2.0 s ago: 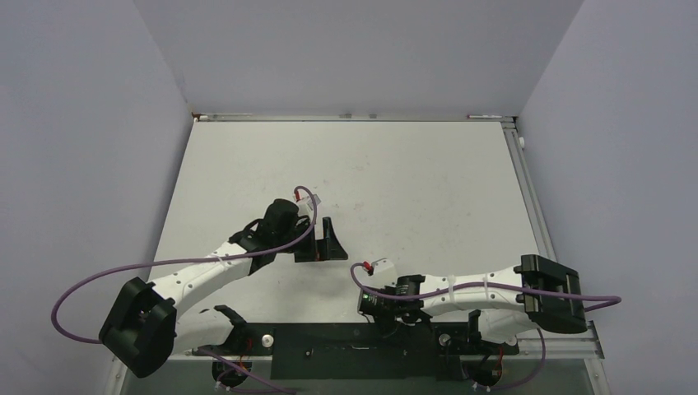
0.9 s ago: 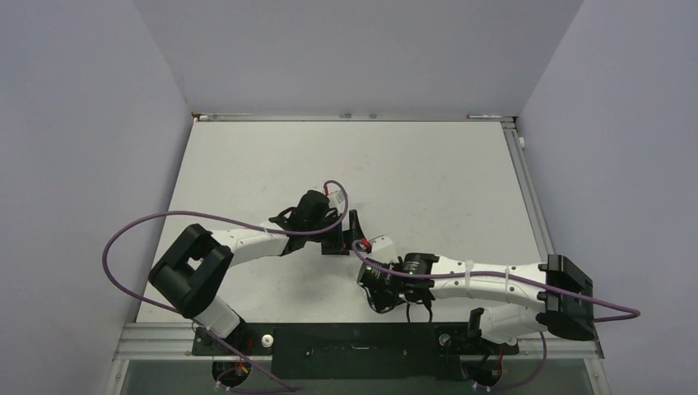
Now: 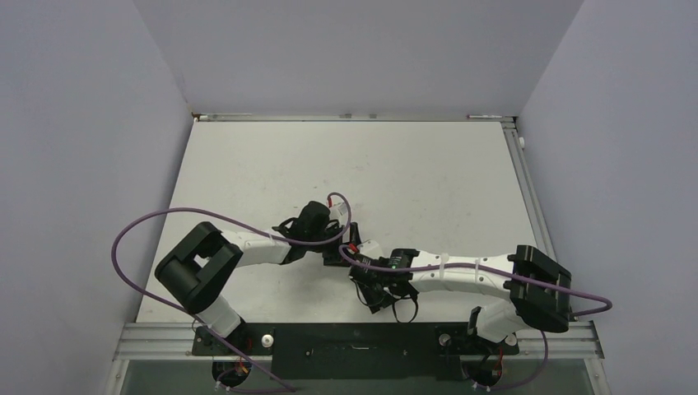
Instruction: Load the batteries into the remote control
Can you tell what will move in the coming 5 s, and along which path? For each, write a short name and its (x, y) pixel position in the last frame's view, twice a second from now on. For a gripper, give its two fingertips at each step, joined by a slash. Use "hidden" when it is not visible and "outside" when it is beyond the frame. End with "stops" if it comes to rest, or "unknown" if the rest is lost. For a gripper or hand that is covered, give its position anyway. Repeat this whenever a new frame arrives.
robot's left gripper: (352, 265)/(371, 262) (351, 267)/(370, 264) (347, 267)/(368, 264) (339, 264)/(361, 260) (336, 262)/(358, 258) (333, 262)/(355, 257) (332, 262)/(354, 257) (331, 262)/(354, 257) (332, 263)/(354, 258) (336, 264)/(357, 259) (339, 264)/(359, 260)

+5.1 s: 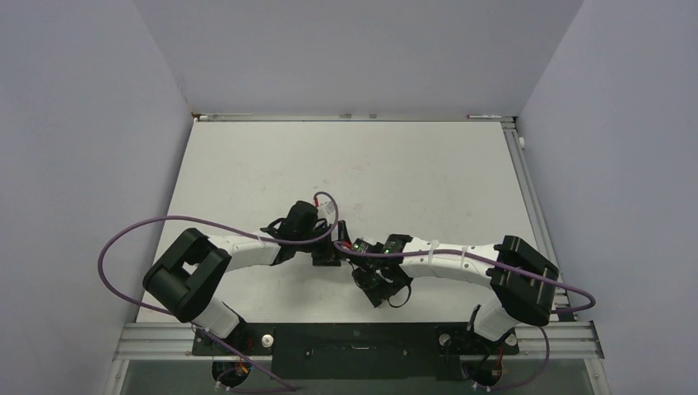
robot's left gripper: (341, 263)/(360, 260) (348, 266)/(359, 264) (351, 268)/(356, 268) (345, 270)/(354, 269) (341, 281)/(351, 278) (341, 297)/(346, 293) (343, 296)/(344, 295) (343, 295)/(343, 294) (343, 289)/(343, 288) stops
robot's right gripper: (377, 304)/(391, 293) (375, 303)/(388, 293) (373, 302)/(386, 292) (375, 301)/(388, 291) (369, 307)/(378, 293) (352, 309)/(359, 292) (344, 308)/(351, 289) (344, 307)/(351, 286) (351, 308)/(360, 273) (341, 304)/(349, 271) (342, 299)/(348, 275)

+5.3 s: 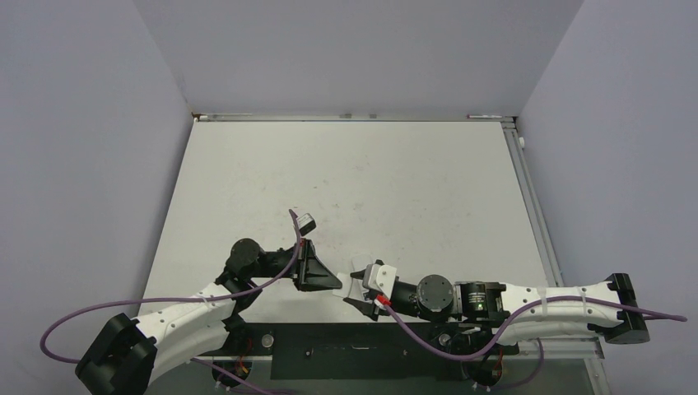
small white battery cover: (342, 286) (342, 286) (342, 286) (345, 283) (320, 282) hidden hidden hidden hidden hidden hidden
robot's left gripper: (342, 284)/(342, 283) (341, 284)/(341, 283) (342, 284)/(342, 283) (343, 285)/(342, 283) (344, 258)/(347, 253) (354, 234)/(363, 230) (319, 228)/(337, 225) (234, 241)/(263, 221) (184, 271)/(201, 240) (187, 283)/(203, 254) (186, 278)/(198, 255)
robot's right gripper: (343, 298)/(349, 275) (343, 299)/(350, 274) (343, 298)/(349, 275) (344, 295)/(351, 274) (355, 293)/(365, 275) (383, 287)/(386, 284) (371, 288)/(390, 272) (360, 283)/(378, 267) (356, 285)/(372, 267) (354, 280)/(369, 262) (359, 279)/(373, 262)

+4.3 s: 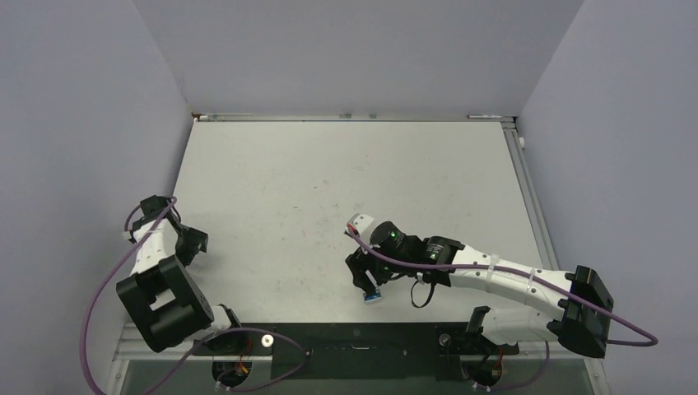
robot's left gripper: (186, 282)/(203, 253) (188, 280)/(203, 254) (188, 271)/(194, 258) (217, 250)/(224, 243) (302, 241)/(311, 239) (321, 262)/(330, 262) (326, 280)/(335, 281) (331, 286)/(338, 287) (336, 286)/(343, 286) stops
robot's right gripper: (355, 282)/(370, 264) (357, 279)/(372, 262) (359, 279)/(374, 262) (365, 279)/(379, 263) (372, 281)/(388, 266) (372, 284)/(388, 270) (361, 298)/(372, 275) (346, 301)/(356, 272) (338, 301)/(348, 271) (336, 301)/(345, 273) (337, 296)/(343, 277)

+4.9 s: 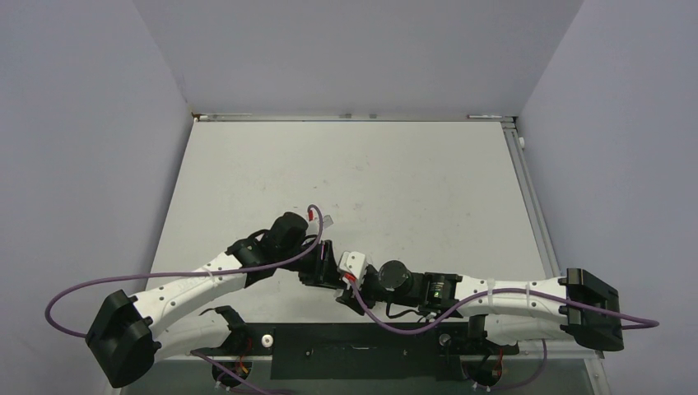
robot's left gripper: (339, 286)/(346, 286) (334, 286)/(351, 285) (341, 256)/(362, 251) (378, 245)/(397, 245) (366, 263)/(383, 263) (338, 257)/(360, 257) (317, 275)/(340, 273) (323, 273)/(344, 267) (322, 270)/(340, 263) (316, 268)/(334, 260) (311, 263)/(327, 254)
robot's right gripper: (337, 296)/(343, 277) (339, 294)/(346, 275) (355, 293)/(366, 277) (369, 292)/(383, 279) (373, 292)/(388, 280) (372, 289)/(388, 279) (378, 285)/(395, 282) (382, 280)/(398, 278) (383, 284)/(397, 283) (374, 283)/(387, 283) (369, 282)/(382, 282)

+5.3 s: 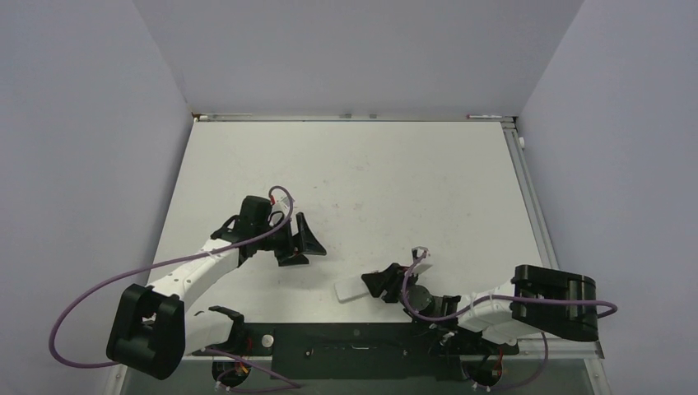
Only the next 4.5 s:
robot's left gripper: (309, 260)/(325, 251) (301, 262)/(318, 252) (322, 298)/(341, 293) (373, 306)/(397, 308) (372, 306)/(397, 306) (358, 290)/(382, 288) (329, 288)/(354, 288) (333, 295)/(363, 305) (328, 296)/(357, 311) (307, 282)/(337, 293)
robot's right gripper: (363, 276)/(375, 276) (349, 278)/(360, 278) (362, 268)/(375, 264) (391, 265)/(408, 261) (406, 259)/(424, 257) (396, 266)/(413, 262) (390, 270)/(406, 265) stops

